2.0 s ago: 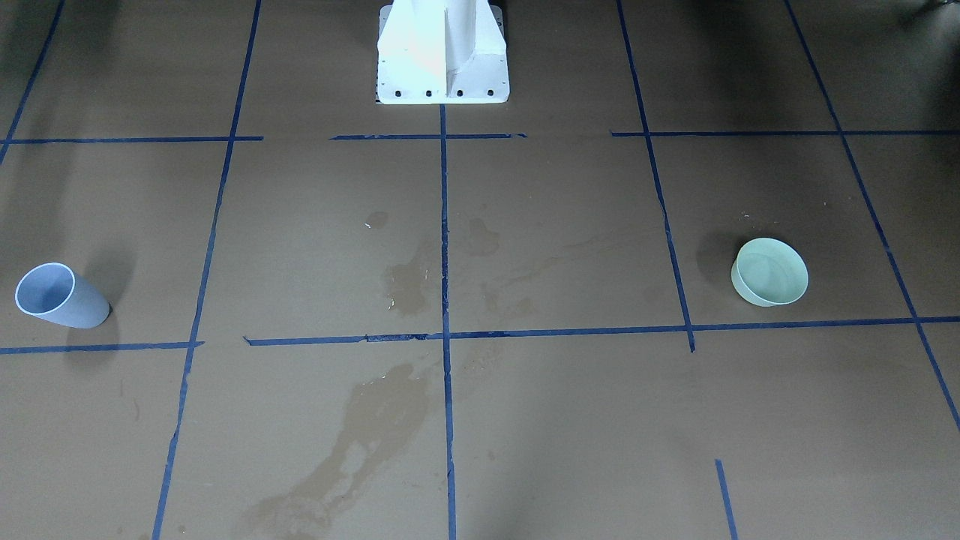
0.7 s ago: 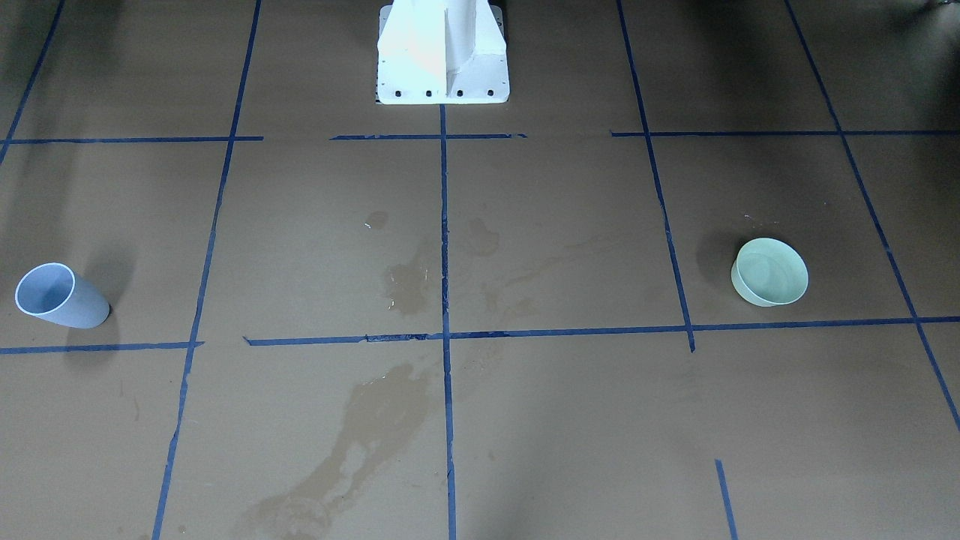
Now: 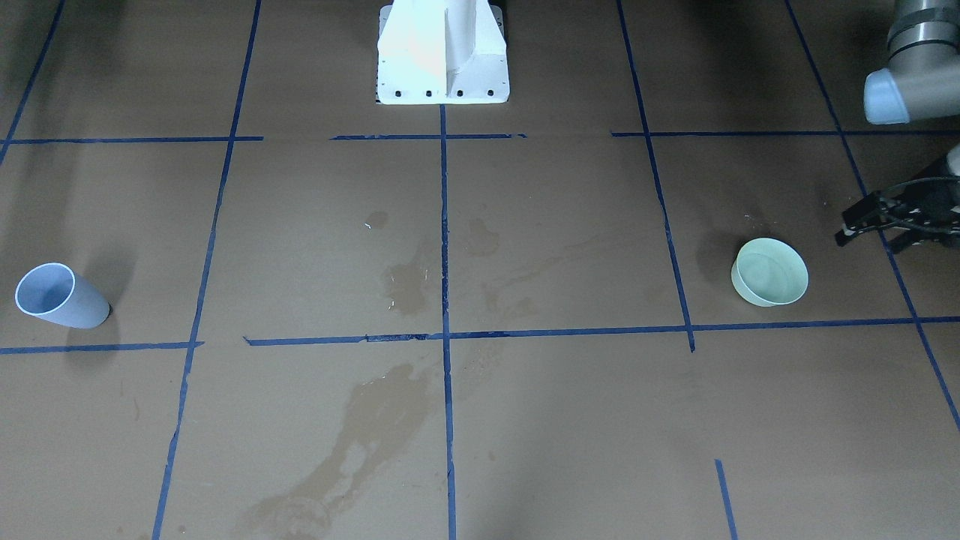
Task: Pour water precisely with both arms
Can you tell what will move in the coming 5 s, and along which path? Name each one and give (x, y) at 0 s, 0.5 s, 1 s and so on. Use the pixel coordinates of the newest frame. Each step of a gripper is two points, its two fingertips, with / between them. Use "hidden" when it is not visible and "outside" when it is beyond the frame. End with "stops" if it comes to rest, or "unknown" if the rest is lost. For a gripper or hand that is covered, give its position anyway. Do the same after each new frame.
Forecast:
pale green bowl: (770, 272) (768, 272) (766, 273) (745, 275) (684, 282) (607, 285) (497, 279) (458, 278) (446, 278) stops
robot's left gripper: (889, 251)/(839, 244) (826, 261)/(782, 259) (804, 268)/(769, 267) (778, 272)/(774, 271) (735, 286)/(734, 286) (626, 294)/(624, 294) (526, 284)/(525, 284) (476, 280)/(475, 280) (488, 279)/(460, 280) (552, 262)/(500, 263) (613, 252)/(560, 248)

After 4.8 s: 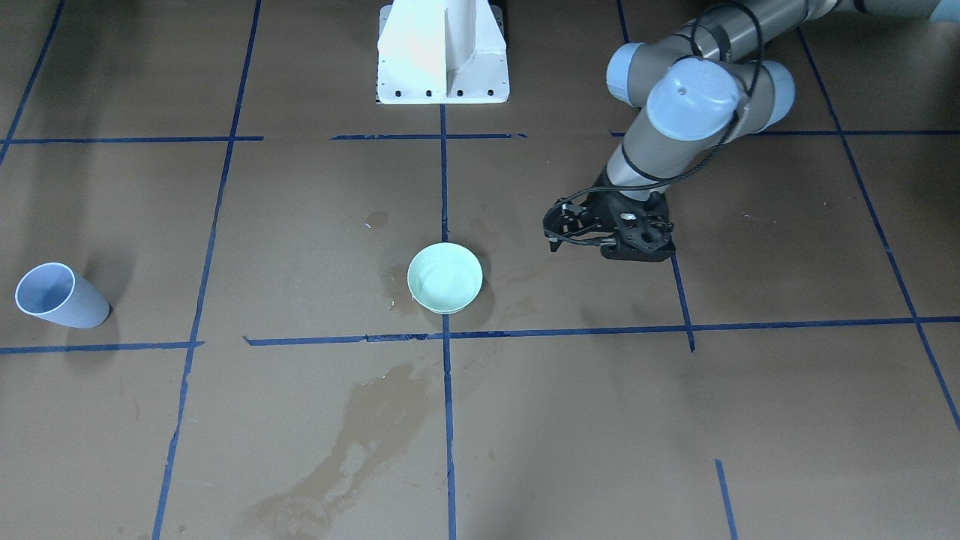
robot's right gripper: outside outside (29, 197)/outside (77, 211)/(14, 221) (105, 235)/(45, 241) (116, 258)/(57, 263) (115, 270)/(55, 274) (92, 287)/(29, 289) (94, 306)/(31, 308) (93, 308)/(30, 310) (98, 312)/(38, 314)

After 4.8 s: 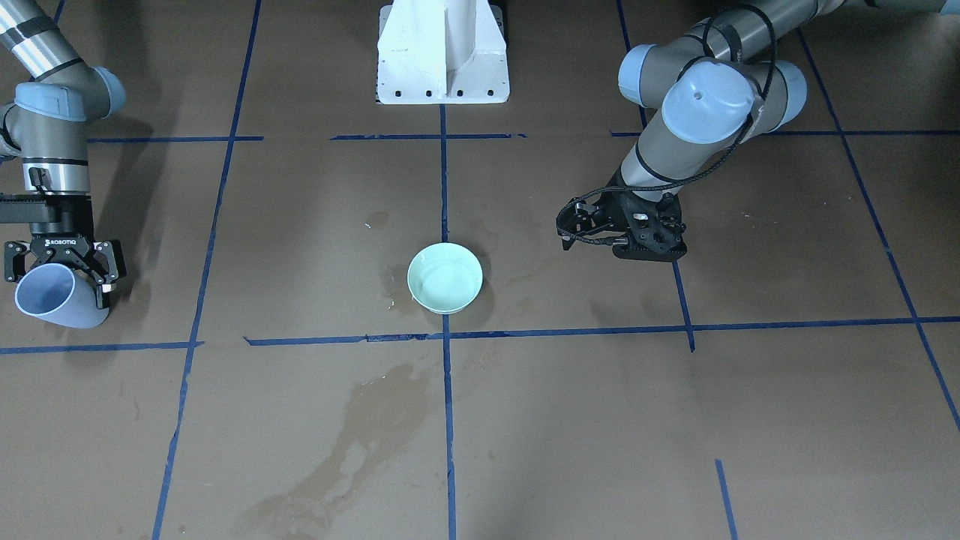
light blue cup: (62, 295) (73, 292) (84, 289) (117, 291) (194, 303) (281, 284) (336, 275) (364, 270) (371, 265) (375, 259) (375, 256)
robot's right gripper: (95, 310)/(33, 312) (96, 315)/(44, 318) (101, 309)/(43, 315) (149, 313)/(86, 323) (224, 325)/(163, 336) (306, 308)/(252, 316) (357, 292)/(309, 294) (375, 295)/(333, 294) (377, 286)/(342, 281) (377, 281)/(350, 272) (375, 280)/(353, 271)

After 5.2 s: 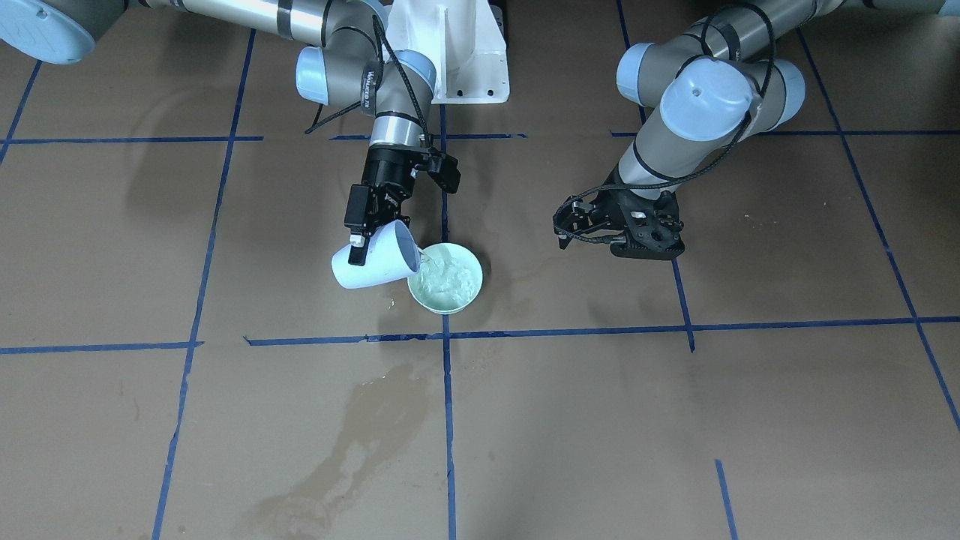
light blue cup: (375, 256) (378, 255) (381, 253) (382, 253) (382, 252) (385, 251) (389, 251) (394, 249) (366, 248) (269, 250) (173, 251)
robot's right gripper: (375, 280)/(353, 271) (373, 280)/(352, 271) (381, 278)/(359, 268) (382, 277)/(361, 267) (383, 277)/(361, 267) (383, 277)/(361, 267) (390, 276)/(363, 267) (413, 277)/(370, 275) (406, 268)/(354, 270) (323, 274)/(269, 276) (207, 277)/(153, 281)

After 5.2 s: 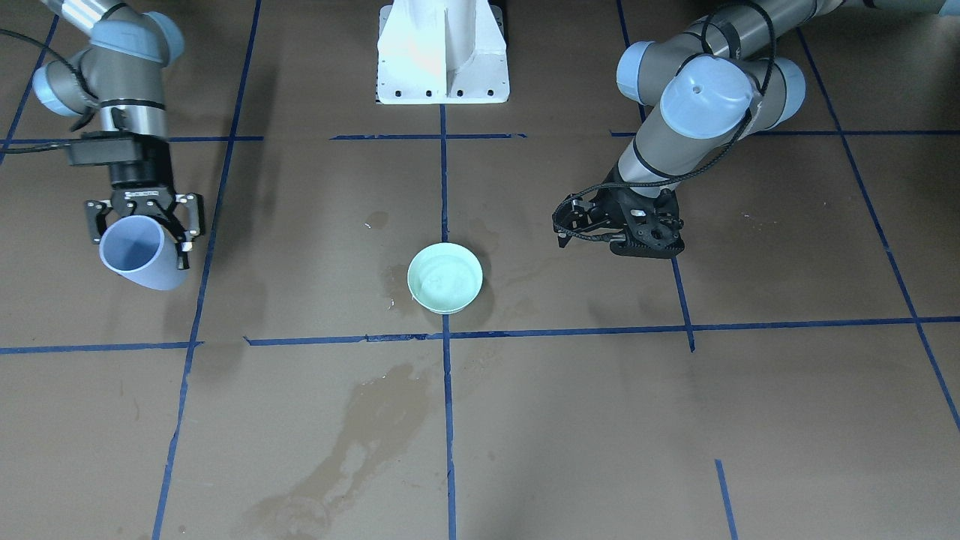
light blue cup: (141, 252) (111, 263) (80, 273) (61, 280) stops
robot's left gripper: (612, 249)/(560, 245) (612, 249)/(560, 244) (612, 247)/(560, 243) (612, 247)/(560, 243) (612, 247)/(560, 243) (612, 247)/(559, 242) (612, 247)/(560, 242) (611, 246)/(559, 241) (609, 245)/(556, 241) (596, 243)/(544, 241) (572, 242)/(519, 242)
robot's right gripper: (178, 274)/(124, 279) (127, 286)/(76, 292) (95, 297)/(42, 302) (92, 298)/(39, 303) (93, 298)/(41, 303) (99, 294)/(35, 300) (94, 288)/(33, 296) (104, 269)/(47, 280) (63, 228)/(10, 242) (18, 222)/outside outside

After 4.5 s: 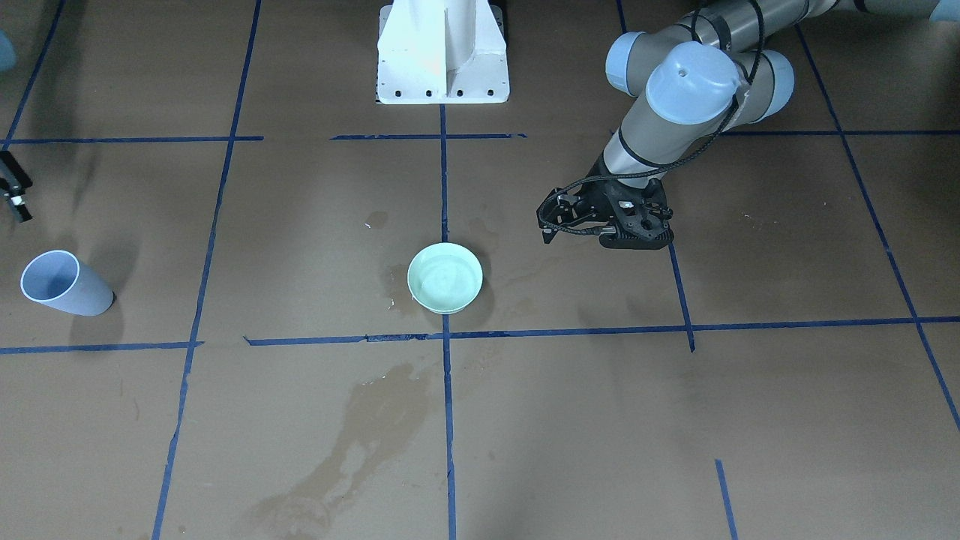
pale green bowl: (446, 278) (446, 278) (446, 278) (446, 278) (446, 278) (446, 278) (443, 275) (441, 273) (468, 282) (607, 277) (746, 272)
robot's left gripper: (596, 243)/(544, 241) (572, 242)/(519, 242) (558, 245)/(505, 246) (546, 252)/(494, 255) (525, 263)/(474, 268) (506, 270)/(457, 275) (484, 273)/(455, 277) (469, 276)/(468, 276) (498, 285)/(497, 285) (618, 294)/(616, 294) (774, 291)/(773, 290)
robot's right gripper: (18, 222)/outside outside outside outside outside stops

